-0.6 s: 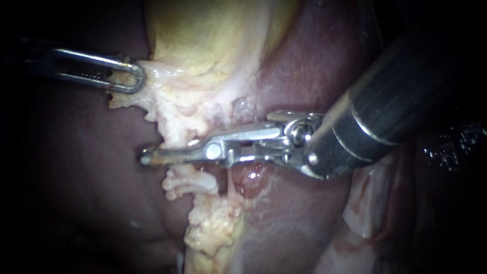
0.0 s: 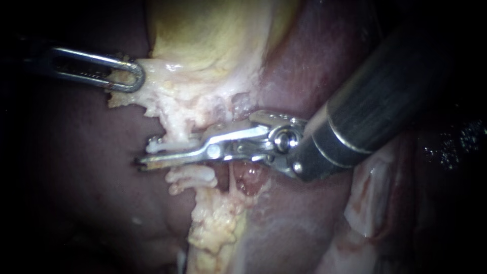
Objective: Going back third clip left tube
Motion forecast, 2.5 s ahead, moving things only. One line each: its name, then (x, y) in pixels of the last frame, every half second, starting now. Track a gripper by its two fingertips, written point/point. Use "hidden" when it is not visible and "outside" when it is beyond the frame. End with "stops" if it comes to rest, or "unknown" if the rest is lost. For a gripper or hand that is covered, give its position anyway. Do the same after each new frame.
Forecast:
white surgical clip: (173, 144) (175, 143) (178, 143) (180, 142) (181, 142) (186, 144)
right gripper: (139, 166)/(142, 158) (171, 172)/(173, 151) (204, 178)/(204, 145) (236, 183)/(235, 139) (269, 181)/(266, 130) (286, 182)/(282, 130)

